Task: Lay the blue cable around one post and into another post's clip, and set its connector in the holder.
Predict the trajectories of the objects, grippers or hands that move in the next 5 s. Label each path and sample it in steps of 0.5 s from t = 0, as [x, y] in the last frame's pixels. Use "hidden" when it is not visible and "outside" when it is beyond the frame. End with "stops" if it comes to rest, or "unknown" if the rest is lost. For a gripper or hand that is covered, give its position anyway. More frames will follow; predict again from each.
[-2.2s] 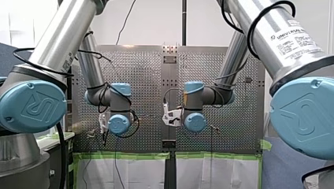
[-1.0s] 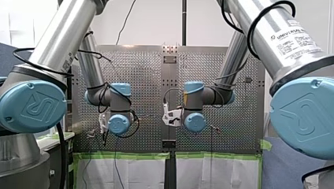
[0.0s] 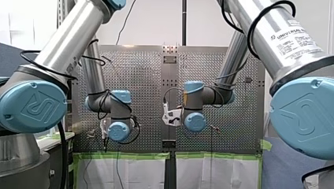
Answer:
blue cable: [130, 137] [128, 140] [125, 142] [122, 140] [120, 134] [120, 130] [119, 126] [117, 122] [114, 117] [112, 113] [110, 109]
robot's left gripper: [133, 121] [130, 132] [130, 134] [130, 130] [125, 123] [121, 108] [122, 97] [118, 88] [112, 82] [108, 75] [103, 66]
robot's right gripper: [181, 112] [180, 113] [169, 120] [163, 124] [170, 111] [172, 108] [164, 101] [161, 89] [157, 74] [148, 70] [145, 62]

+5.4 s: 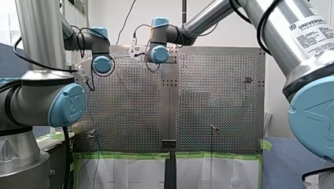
blue cable: [108, 106] [108, 102] [107, 100] [105, 99] [105, 99] [105, 100] [106, 101] [107, 103] [107, 105] [108, 106] [108, 108]
robot's left gripper: [100, 60] [99, 50] [97, 44] [90, 42] [83, 42] [88, 50] [91, 56] [91, 60] [95, 67] [97, 67] [99, 69]
robot's right gripper: [145, 56] [144, 49] [145, 43] [142, 44] [139, 47] [139, 49] [145, 52] [145, 58] [147, 61] [148, 69] [150, 75]

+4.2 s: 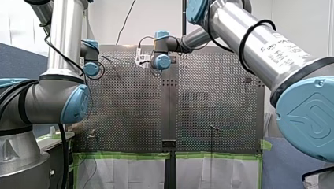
blue cable: [108, 105] [108, 107] [109, 109] [109, 110] [112, 111] [114, 112] [116, 113] [124, 112] [133, 111] [141, 114] [146, 116]
robot's left gripper: [95, 67] [98, 67] [99, 70] [103, 70] [102, 72] stops
robot's right gripper: [147, 63] [149, 72] [150, 76] [153, 83] [161, 91] [166, 99] [174, 106] [191, 123] [208, 144] [221, 162] [238, 173]

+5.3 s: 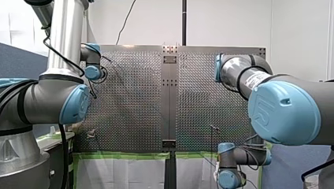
blue cable: [147, 117] [148, 118] [148, 118] [149, 119] [149, 119] [149, 118] [149, 115] [151, 111] [152, 108] stops
robot's right gripper: [242, 178] [247, 185] outside outside [245, 181] [243, 171] [237, 154] [242, 140] [246, 123] [242, 116] [246, 126]

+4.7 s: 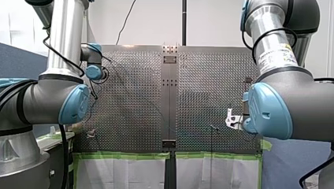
robot's left gripper: [103, 75] [103, 75] [95, 79] [96, 85] [97, 88] [98, 94] [93, 95] [91, 80] [86, 60] [86, 38] [92, 29]

